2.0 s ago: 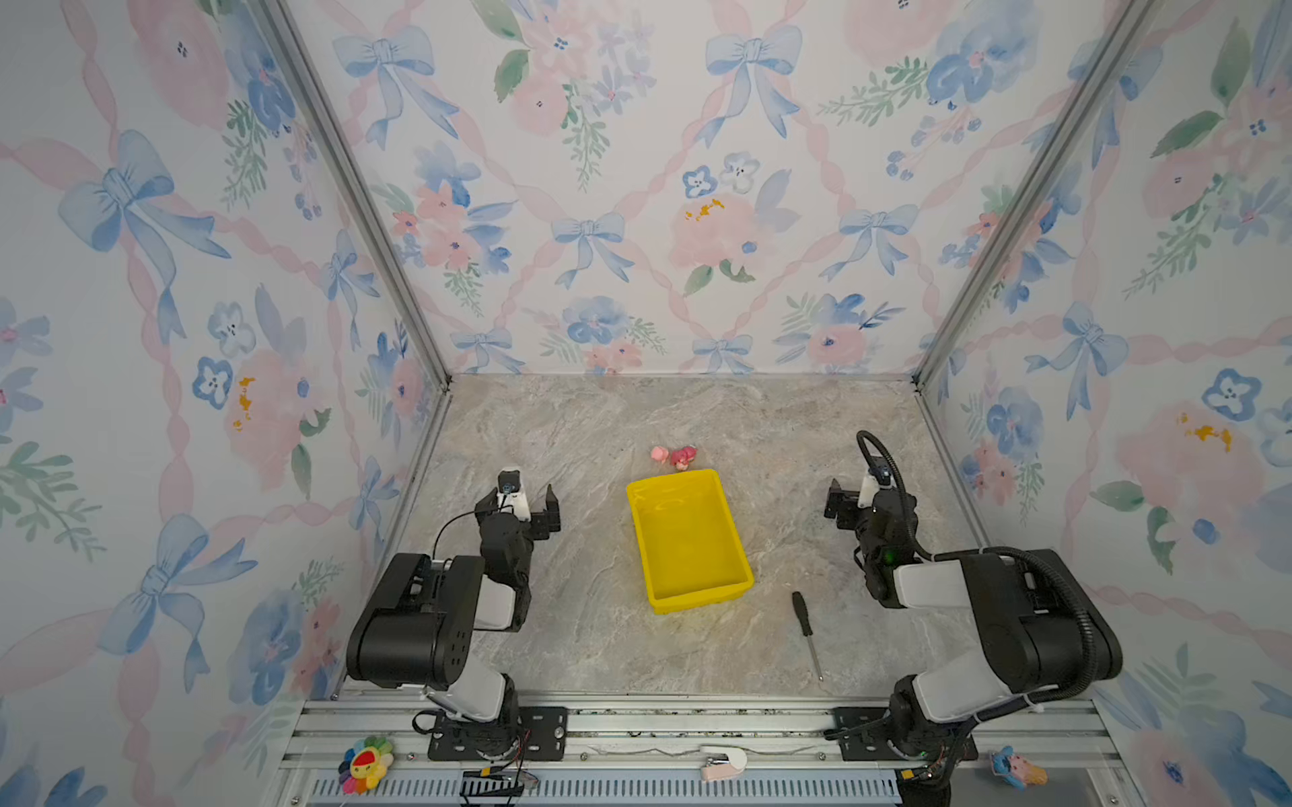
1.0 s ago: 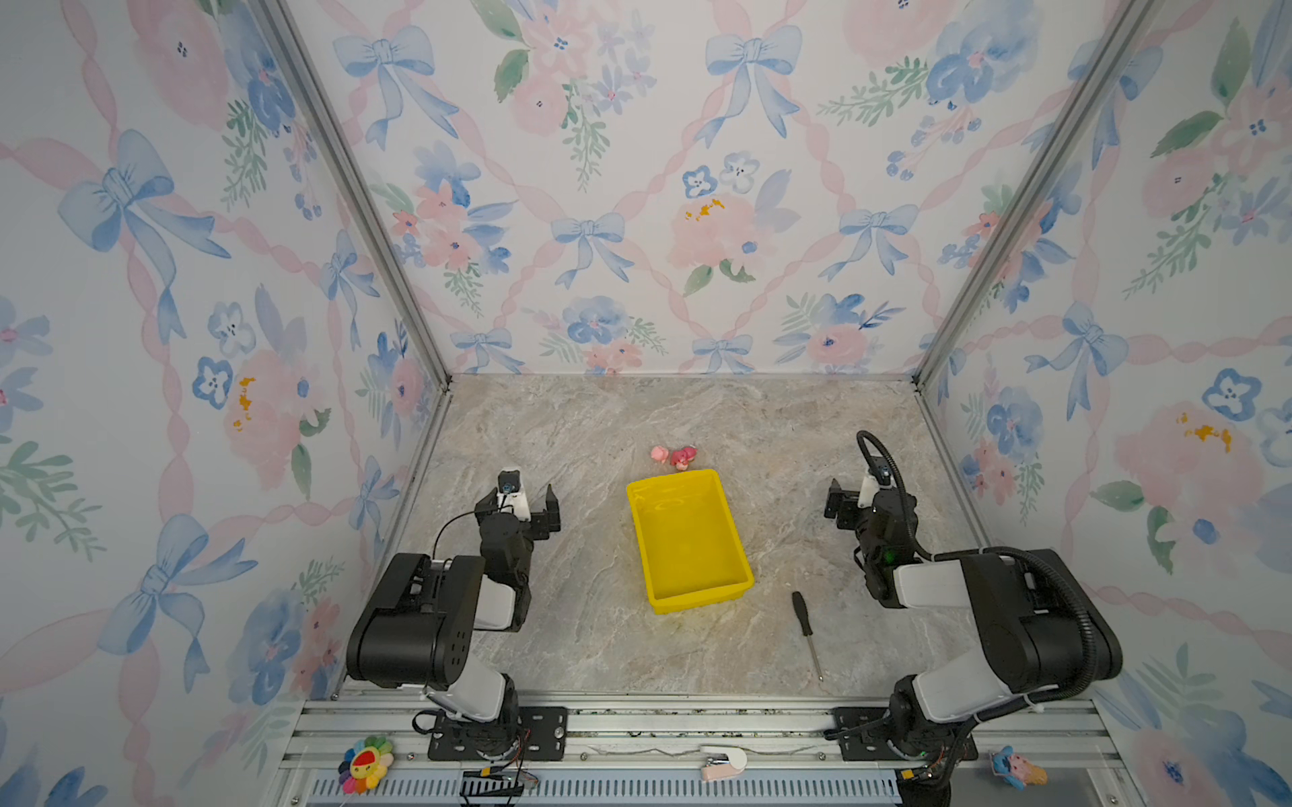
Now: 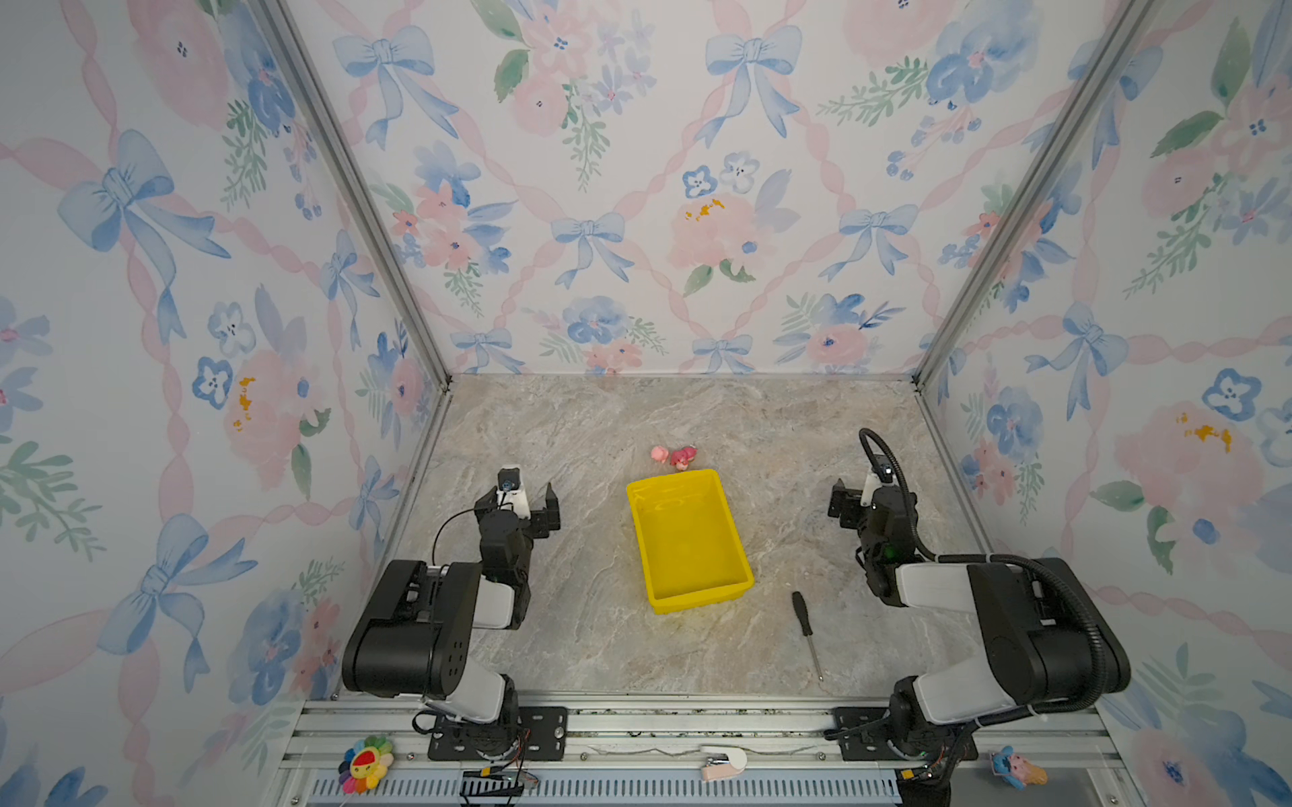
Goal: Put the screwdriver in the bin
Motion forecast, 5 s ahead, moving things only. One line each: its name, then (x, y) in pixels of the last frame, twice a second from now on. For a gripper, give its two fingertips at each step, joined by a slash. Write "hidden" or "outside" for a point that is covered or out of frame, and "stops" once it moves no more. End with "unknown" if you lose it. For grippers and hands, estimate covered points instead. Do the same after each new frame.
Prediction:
black-handled screwdriver: (805, 629) (805, 629) (805, 629) (805, 629) (805, 629) (805, 629) (805, 629) (802, 629) (801, 628) (794, 580) (741, 541)
left gripper: (497, 484)/(549, 482) (493, 472)/(549, 470) (517, 470)/(571, 472) (562, 478)/(608, 487) (615, 496)/(650, 513) (645, 514)/(675, 534) (648, 520)/(677, 540) (640, 517)/(673, 537) (636, 515)/(670, 535) (623, 509)/(659, 525) (603, 507)/(641, 519)
right gripper: (838, 478)/(888, 478) (838, 462)/(890, 464) (830, 480)/(882, 480) (809, 514)/(859, 512) (793, 558)/(838, 556) (782, 591)/(820, 589) (786, 608)/(813, 604) (791, 611)/(808, 609) (791, 609)/(808, 607) (784, 566)/(802, 564) (729, 529)/(747, 527)

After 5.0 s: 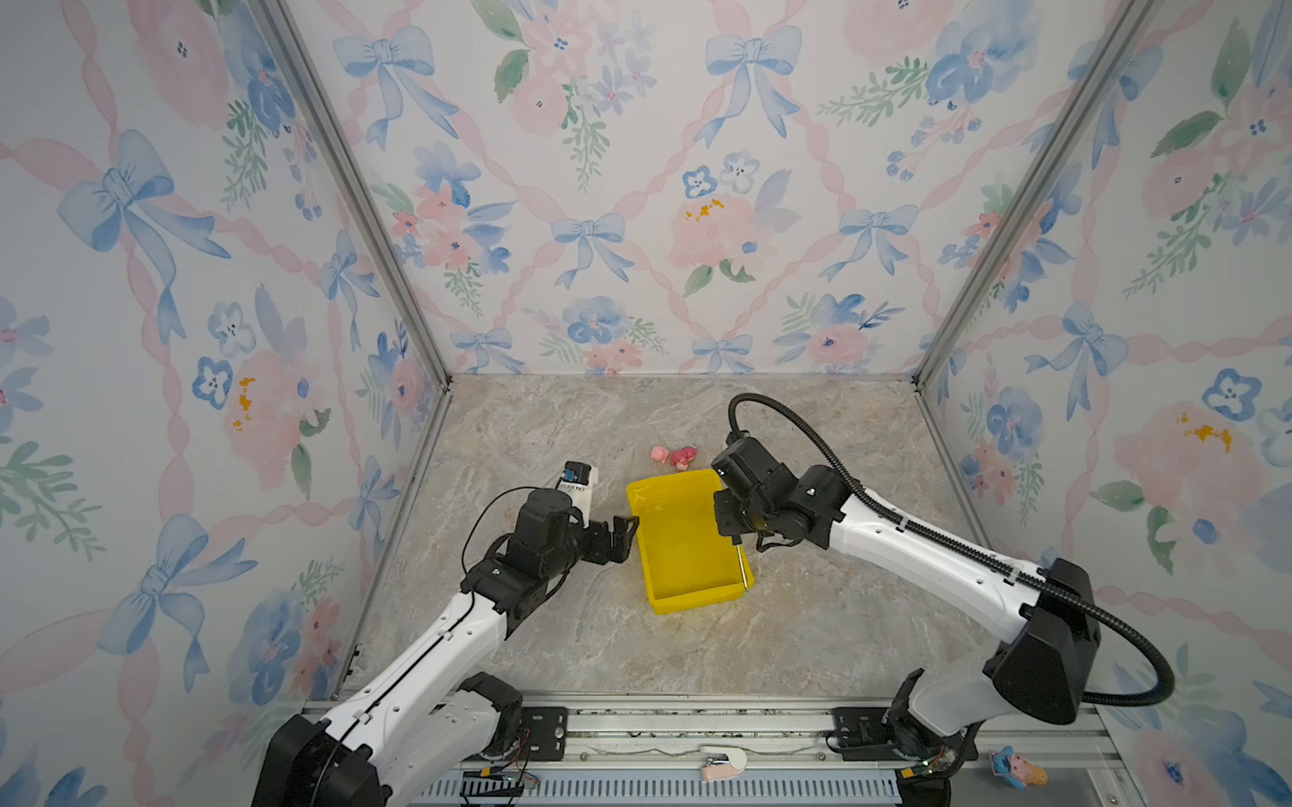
black-handled screwdriver: (737, 539) (694, 535) (684, 543) stops
left gripper: (602, 506)/(640, 518) (593, 508)/(631, 518) (589, 508)/(628, 519) (589, 510)/(628, 521) (589, 510)/(628, 521) (589, 510)/(628, 521) (587, 510)/(628, 521) (587, 510)/(628, 521) (584, 509)/(625, 519) (563, 509)/(608, 517) (533, 510)/(582, 513)
right gripper: (725, 527)/(743, 525) (682, 523)/(700, 519) (672, 531)/(690, 527) (672, 537)/(688, 533) (672, 539)/(688, 535) (671, 539)/(690, 535) (668, 541)/(694, 537) (672, 526)/(700, 521) (711, 519)/(739, 515) (774, 516)/(805, 514) (841, 516)/(875, 516)

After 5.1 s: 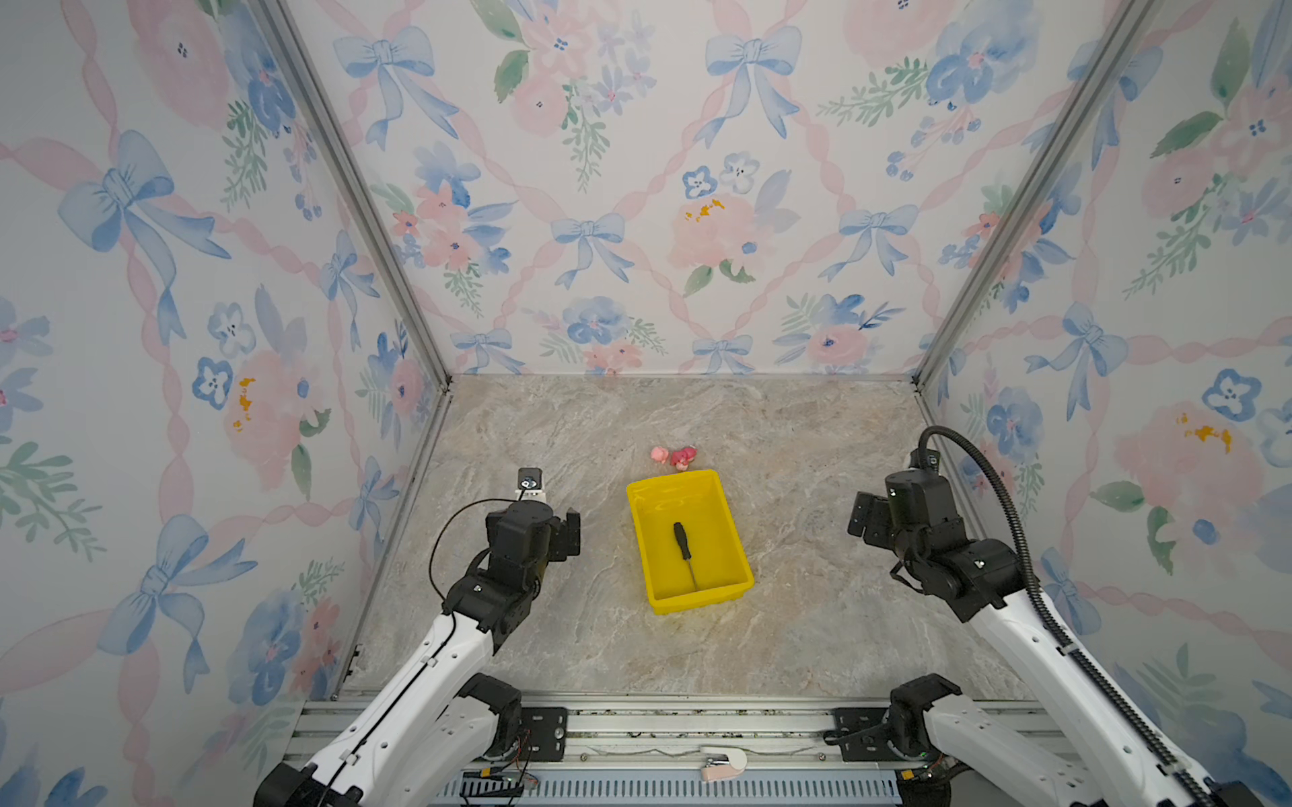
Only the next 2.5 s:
left gripper: (527, 510)/(577, 512) (493, 523)/(550, 523) (486, 522)/(543, 522) (493, 498)/(547, 496) (498, 485)/(551, 483) (501, 484)/(553, 482)
right gripper: (854, 516)/(888, 516) (866, 539)/(907, 541) (854, 526)/(900, 528) (842, 500)/(892, 502) (837, 483)/(888, 485) (834, 478)/(884, 480)

